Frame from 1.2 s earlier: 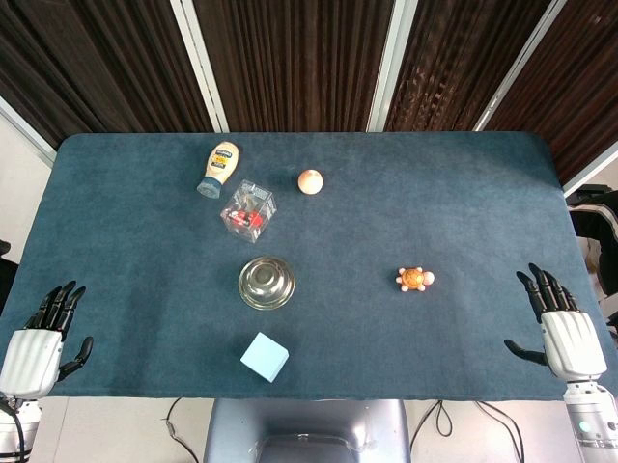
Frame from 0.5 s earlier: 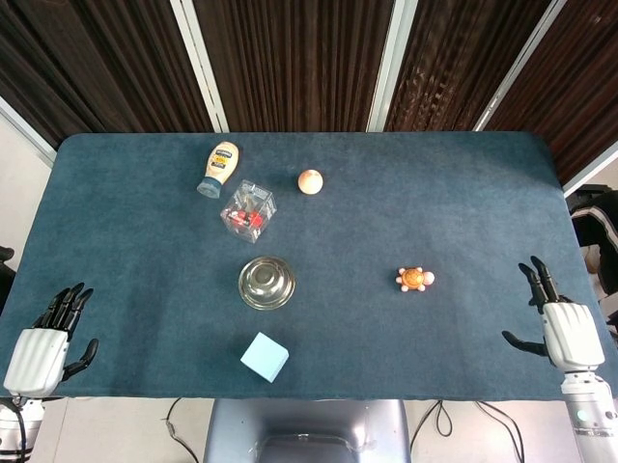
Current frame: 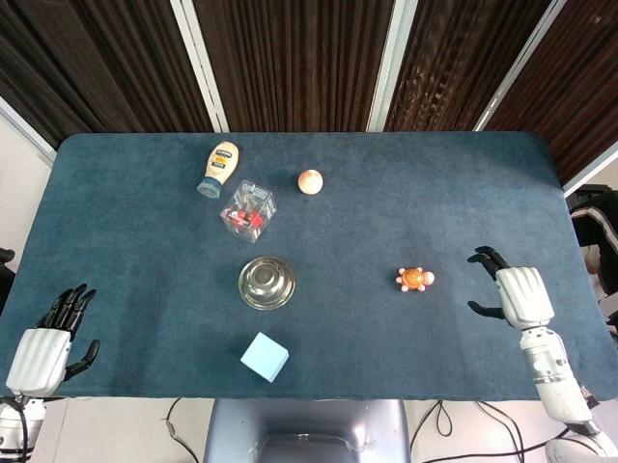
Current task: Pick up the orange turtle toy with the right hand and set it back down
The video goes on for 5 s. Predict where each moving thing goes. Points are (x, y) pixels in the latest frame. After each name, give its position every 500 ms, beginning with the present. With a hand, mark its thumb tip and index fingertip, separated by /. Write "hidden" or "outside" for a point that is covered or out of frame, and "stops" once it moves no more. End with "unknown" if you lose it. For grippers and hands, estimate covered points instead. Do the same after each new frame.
right robot hand: (468, 303)/(467, 260) (438, 298)/(436, 265) (419, 294)/(418, 267) (411, 287)/(409, 267) (406, 281)/(403, 268) (406, 280)/(403, 269) (409, 283)/(406, 264) (414, 299)/(409, 251) (417, 299)/(414, 262) (412, 289)/(412, 270) (411, 291)/(411, 274)

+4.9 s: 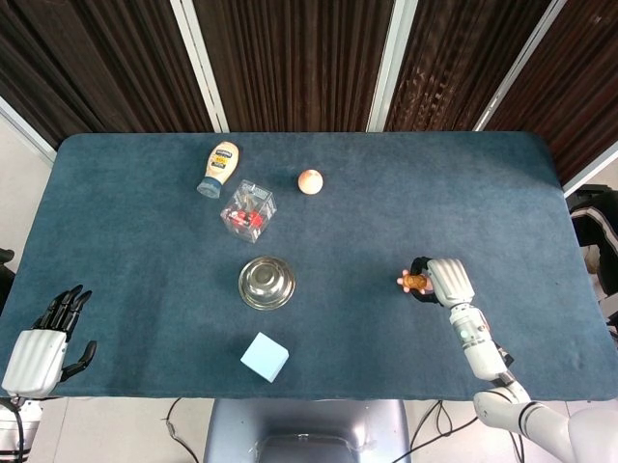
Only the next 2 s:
right robot hand: (410, 290)/(410, 274) (412, 293)/(412, 276) (423, 306)/(416, 249) (456, 320)/(456, 257) (504, 336)/(513, 268)

